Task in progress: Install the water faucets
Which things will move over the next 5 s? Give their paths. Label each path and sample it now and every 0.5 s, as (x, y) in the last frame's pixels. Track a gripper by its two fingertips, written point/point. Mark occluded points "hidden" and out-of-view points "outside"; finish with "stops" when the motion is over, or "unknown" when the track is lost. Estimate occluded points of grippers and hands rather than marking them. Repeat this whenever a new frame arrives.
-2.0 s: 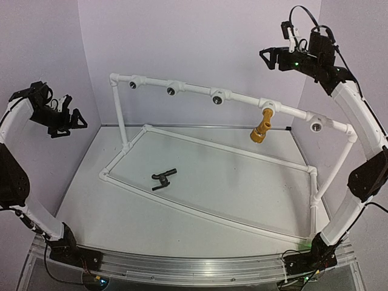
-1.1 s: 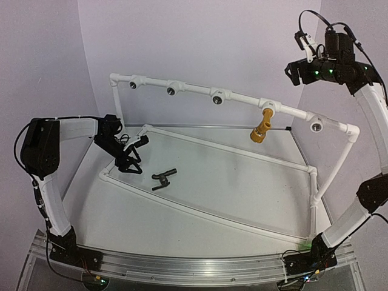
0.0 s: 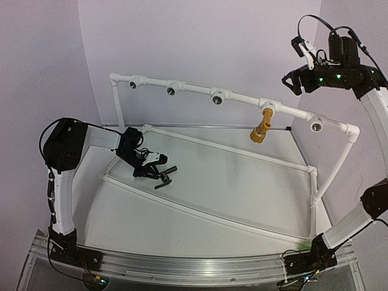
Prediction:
dark metal faucet: (165, 176) (154, 151) (148, 139) (141, 126) (143, 126) (142, 124) (145, 125) (159, 129) (175, 122) (184, 116) (194, 110)
left gripper: (158, 178)/(159, 175) (147, 152)/(149, 149) (141, 138)/(143, 133) (135, 123)/(136, 118) (137, 122)/(138, 116) (137, 121)/(138, 115) (133, 121)/(133, 112) (113, 121)/(112, 98) (110, 167)/(106, 147) (114, 193)/(111, 183) (123, 186)/(122, 183)
right gripper: (282, 81)/(283, 79) (258, 75)/(258, 72) (212, 94)/(211, 90) (166, 113)/(165, 109) (151, 121)/(151, 117) (147, 124)/(147, 119) (147, 125)/(147, 120) (160, 128)/(160, 124) (177, 122)/(177, 118) (187, 118)/(187, 114) (197, 112)/(197, 108)

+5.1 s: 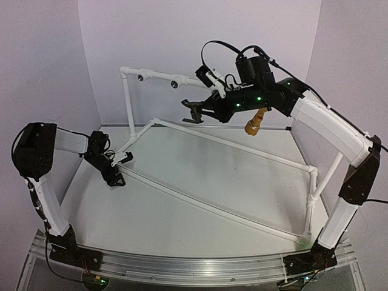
dark metal faucet: (196, 109) (179, 109) (159, 105) (151, 101) (150, 99) (152, 98) (154, 98) (152, 101) (157, 94) (160, 98) (161, 98)
left gripper: (125, 184)/(124, 181) (122, 162)/(117, 148) (113, 108)/(124, 92) (138, 106)/(144, 90) (150, 107)/(150, 99) (154, 105)/(154, 99) (158, 104)/(157, 98) (159, 107)/(155, 101) (164, 100)/(158, 96) (166, 104)/(160, 99) (167, 105)/(161, 100)
right gripper: (199, 111)/(199, 107) (184, 110)/(184, 106) (166, 108)/(167, 101) (159, 102)/(160, 95) (157, 101)/(158, 93) (163, 99)/(166, 88) (179, 92)/(183, 79) (229, 67)/(229, 64) (230, 92)/(232, 87) (231, 96)/(233, 89) (231, 97)/(233, 90)

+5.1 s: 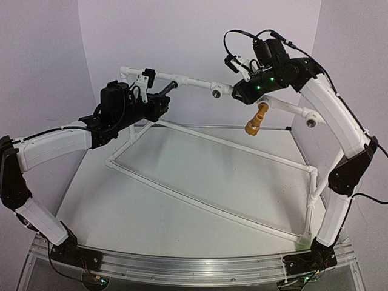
dark metal faucet: (161, 98) (162, 98) (164, 99) (164, 99) (162, 98) (161, 97) (160, 97) (160, 95) (160, 92) stops
left gripper: (167, 104)/(161, 99) (169, 105)/(162, 100) (171, 105)/(165, 100) (171, 104)/(165, 99) (169, 103)/(164, 97) (166, 103)/(163, 96) (163, 103)/(163, 95) (162, 102)/(164, 92) (162, 96)/(164, 87) stops

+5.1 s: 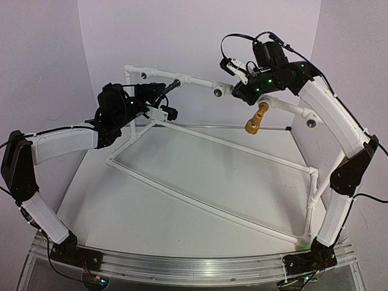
left gripper: (161, 94)/(166, 85) (158, 100)/(169, 82) (152, 105)/(167, 81) (138, 117)/(152, 94) (128, 125)/(135, 110) (134, 99)/(130, 107) (133, 84)/(128, 103) (138, 87)/(134, 106) (147, 88)/(143, 104) (151, 87)/(149, 100) (153, 86)/(151, 97)
right gripper: (232, 95)/(233, 90) (230, 96)/(232, 91) (229, 96)/(231, 92) (229, 96)/(231, 92) (229, 96)/(231, 92) (227, 99)/(230, 90) (223, 101)/(227, 90) (222, 98)/(225, 91) stops

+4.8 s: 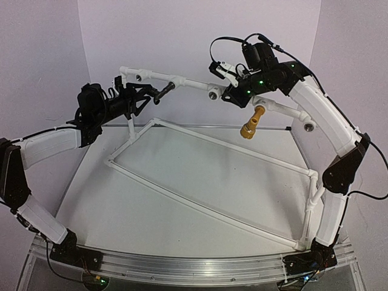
left gripper: (152, 86)/(150, 98) (154, 86)/(153, 96) (155, 87)/(154, 93) (156, 86)/(155, 91) (158, 86)/(155, 87) (161, 89)/(157, 80) (160, 95)/(158, 80) (161, 95)/(156, 83) (166, 97)/(154, 91) (169, 94)/(157, 90) (169, 90)/(160, 88)

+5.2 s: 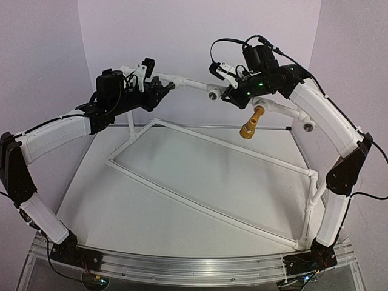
left gripper: (169, 89)/(161, 88) (166, 92)/(162, 87) (168, 90)/(164, 85) (170, 85)/(163, 84) (166, 83)/(162, 88) (165, 83)/(163, 91) (167, 83)/(167, 91) (168, 81)/(170, 90) (170, 81)/(171, 89) (169, 81)/(169, 90) (169, 81)/(166, 89)

